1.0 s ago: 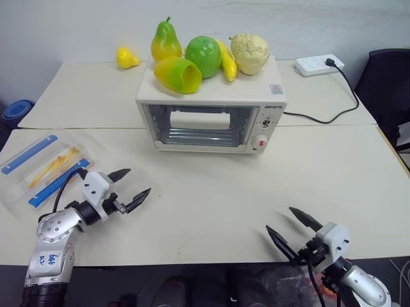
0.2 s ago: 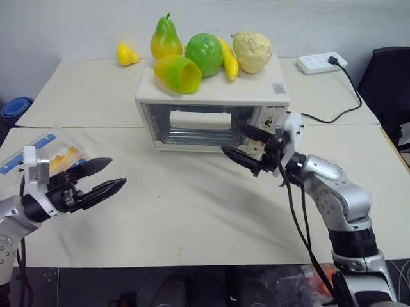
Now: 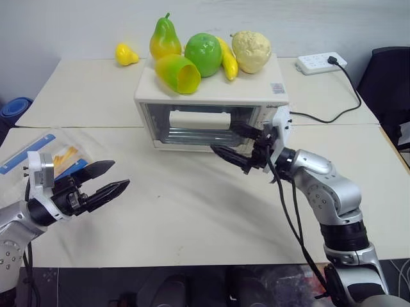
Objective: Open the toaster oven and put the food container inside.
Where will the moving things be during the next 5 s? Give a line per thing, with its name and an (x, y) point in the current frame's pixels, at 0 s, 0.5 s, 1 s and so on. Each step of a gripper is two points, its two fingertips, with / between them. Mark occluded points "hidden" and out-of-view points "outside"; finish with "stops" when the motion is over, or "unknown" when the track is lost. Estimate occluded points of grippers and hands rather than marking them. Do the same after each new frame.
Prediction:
glass toaster oven door: (200, 127) (201, 157) (206, 162) (196, 177) (202, 176) (202, 177) (198, 177) (199, 177) (196, 177) (198, 177) (200, 177)
clear food container with fries: (43, 169) (47, 166) (49, 164) (40, 171) (47, 166) (47, 165) (43, 168) (47, 162) (183, 168) (197, 155) (198, 153)
left gripper: (115, 162)/(130, 180) (101, 133)/(110, 141) (159, 146)/(160, 148) (149, 173)/(154, 177) outside outside outside (13, 170)/(13, 173) (149, 155)/(150, 157) (170, 145)/(171, 148) (170, 160)/(172, 162)
right gripper: (228, 125)/(210, 146) (217, 169)/(208, 203) (242, 190)/(230, 219) (277, 173)/(261, 200) (236, 161)/(223, 196) (233, 162)/(222, 195) (235, 157)/(222, 190) (242, 157)/(228, 187) (266, 168)/(247, 195) (272, 169)/(250, 195) (241, 177)/(230, 191)

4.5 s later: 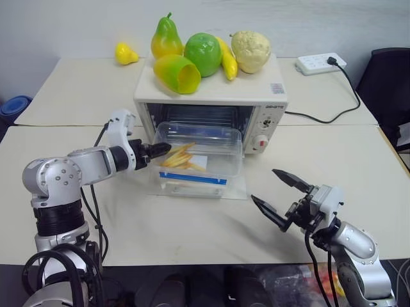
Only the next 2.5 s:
clear food container with fries: (197, 155) (198, 153) (199, 151) (199, 135) (197, 129) (195, 122)
left gripper: (170, 145)/(171, 148) (170, 160)/(172, 162) (171, 175)/(172, 177) (162, 165)/(164, 175) (146, 166)/(151, 185) (131, 168)/(138, 196)
right gripper: (272, 169)/(250, 195) (241, 177)/(230, 191) (210, 185)/(210, 187) (217, 177)/(217, 179) (228, 181)/(227, 184) (238, 185)/(238, 188)

